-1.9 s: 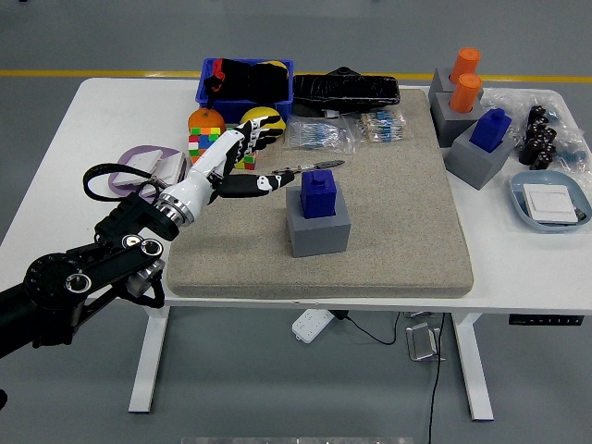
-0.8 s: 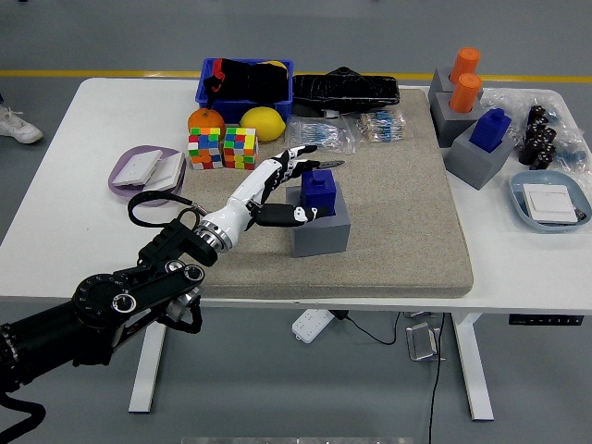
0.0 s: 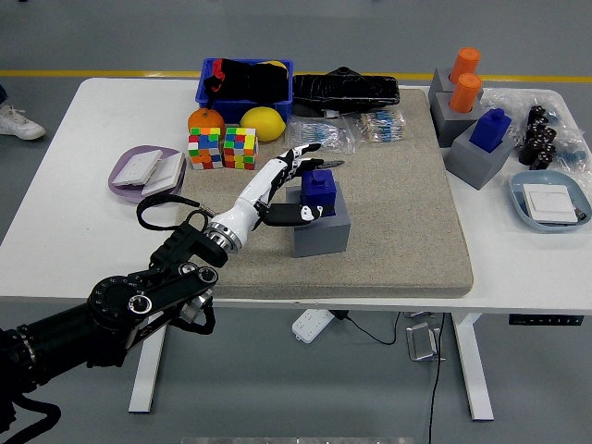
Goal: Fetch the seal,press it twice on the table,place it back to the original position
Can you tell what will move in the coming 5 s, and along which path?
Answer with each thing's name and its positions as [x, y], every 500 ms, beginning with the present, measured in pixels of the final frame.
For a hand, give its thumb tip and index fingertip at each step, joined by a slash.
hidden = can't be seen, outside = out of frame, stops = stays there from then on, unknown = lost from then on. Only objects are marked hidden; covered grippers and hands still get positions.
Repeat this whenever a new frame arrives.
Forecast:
blue square seal: [318, 195] [318, 195] [318, 196] [321, 195] [320, 180] [271, 143] [212, 154] [201, 175] [199, 195] [202, 200] [203, 188]
black and white robot hand: [332, 208]/[319, 146] [324, 210]/[313, 152] [323, 212]/[313, 157] [326, 207]/[316, 157] [325, 191]/[315, 142] [277, 154]/[252, 106] [218, 162]/[196, 120] [209, 182]/[188, 143] [206, 202]/[188, 164] [209, 207]/[190, 170] [210, 198]/[191, 161]

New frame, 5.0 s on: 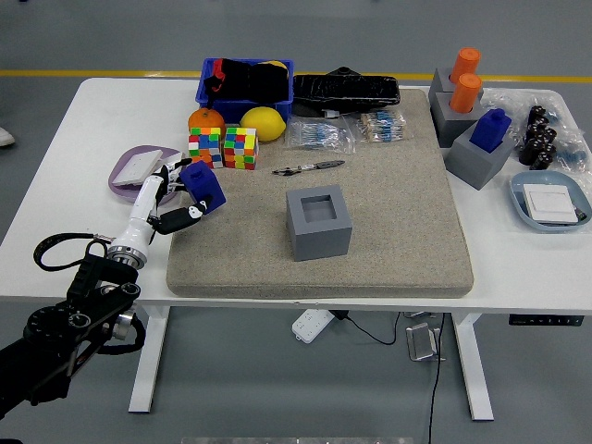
blue square seal: [203, 188] [265, 159] [323, 171] [319, 186] [317, 191] [318, 196] stops
black and white robot hand: [210, 198]/[191, 161] [272, 175]/[257, 127] [327, 188]/[322, 136] [323, 201]/[319, 152] [320, 206]/[317, 157] [319, 212]/[319, 164] [319, 212]/[319, 165] [320, 218]/[319, 167] [326, 220]/[317, 163] [317, 185]/[302, 147] [254, 117]/[247, 101]

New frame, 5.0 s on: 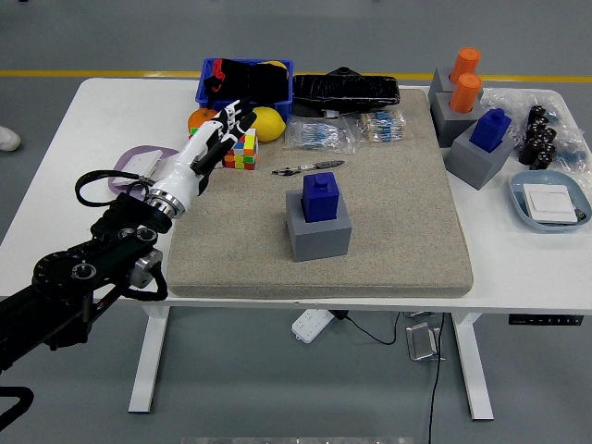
black and white robot hand: [254, 117]/[247, 101] [128, 83]/[98, 63] [90, 87]/[48, 66] [80, 83]/[38, 61] [79, 81]/[39, 59] [77, 80]/[38, 59] [71, 72]/[30, 51] [71, 68]/[32, 46] [73, 72]/[35, 51] [75, 74]/[36, 52] [79, 75]/[41, 53]

